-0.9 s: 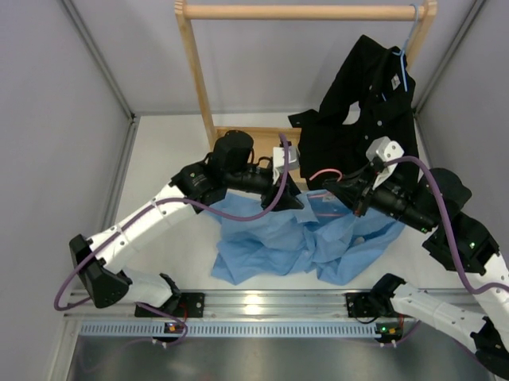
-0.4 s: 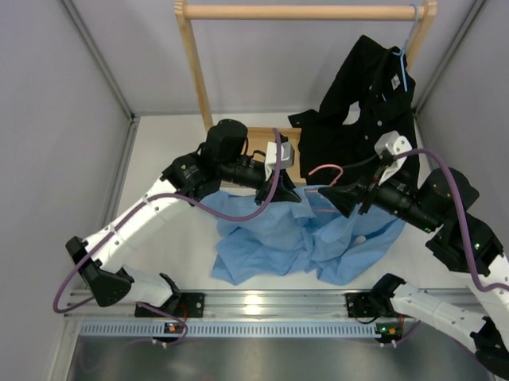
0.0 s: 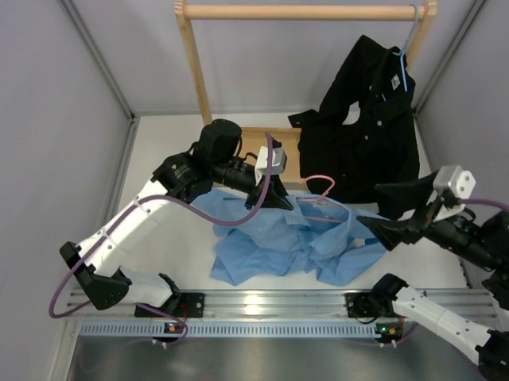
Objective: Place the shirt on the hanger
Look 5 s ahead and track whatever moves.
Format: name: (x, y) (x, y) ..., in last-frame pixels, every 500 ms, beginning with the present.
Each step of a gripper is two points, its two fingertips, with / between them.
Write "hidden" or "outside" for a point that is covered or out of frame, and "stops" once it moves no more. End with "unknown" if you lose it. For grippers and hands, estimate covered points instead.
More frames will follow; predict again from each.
light blue shirt: (289, 236) (291, 242) (296, 242) (300, 238) (305, 234) (319, 201) (330, 151) (329, 133) (335, 119) (319, 158) (308, 164)
pink hanger: (315, 206) (309, 222) (313, 221) (320, 210) (327, 199) (343, 144) (354, 72) (359, 50) (375, 47) (333, 105) (306, 102)
robot's left gripper: (294, 205)/(294, 206) (288, 219)/(288, 219) (292, 219)/(292, 219) (292, 217)/(292, 218) (295, 182)/(292, 209) (214, 131)/(241, 159) (171, 184)/(201, 197) (180, 205)/(208, 217) stops
robot's right gripper: (357, 214)/(374, 187) (350, 246)/(355, 220) (337, 237)/(337, 230) (336, 232)/(337, 231) (346, 214)/(346, 214) (367, 165)/(367, 165) (376, 84)/(376, 84) (364, 88)/(364, 88) (405, 59)/(405, 59) (331, 140)/(331, 140) (321, 108)/(321, 108)

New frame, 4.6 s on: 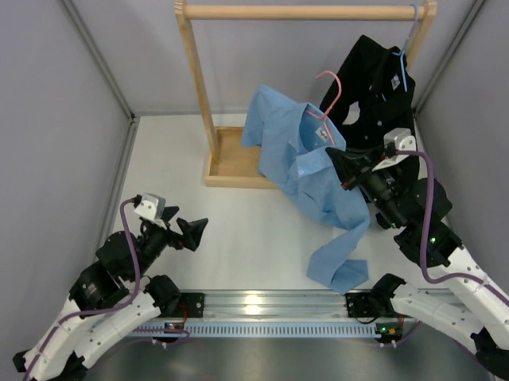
light blue shirt: (312, 173) (307, 160) (303, 148) (306, 149) (311, 147) (307, 153) stops
pink hanger: (317, 126) (302, 93) (287, 60) (307, 60) (316, 60) (305, 67) stops
robot's left gripper: (180, 206)/(207, 218) (178, 206)/(206, 216) (170, 205)/(199, 212) (168, 205)/(197, 212) (169, 205)/(197, 212) (170, 205)/(199, 213) (159, 204)/(189, 205) (147, 203)/(178, 196) (144, 204)/(174, 196) (150, 205)/(180, 200) (155, 205)/(185, 202)
robot's right gripper: (329, 147)/(329, 147) (317, 90)/(317, 90) (283, 56)/(283, 56) (306, 70)/(306, 70) (320, 74)/(320, 74) (311, 83)/(311, 83) (311, 91)/(334, 90) (352, 160)/(381, 150) (383, 199)/(418, 199) (381, 202)/(416, 202) (379, 203)/(413, 204)

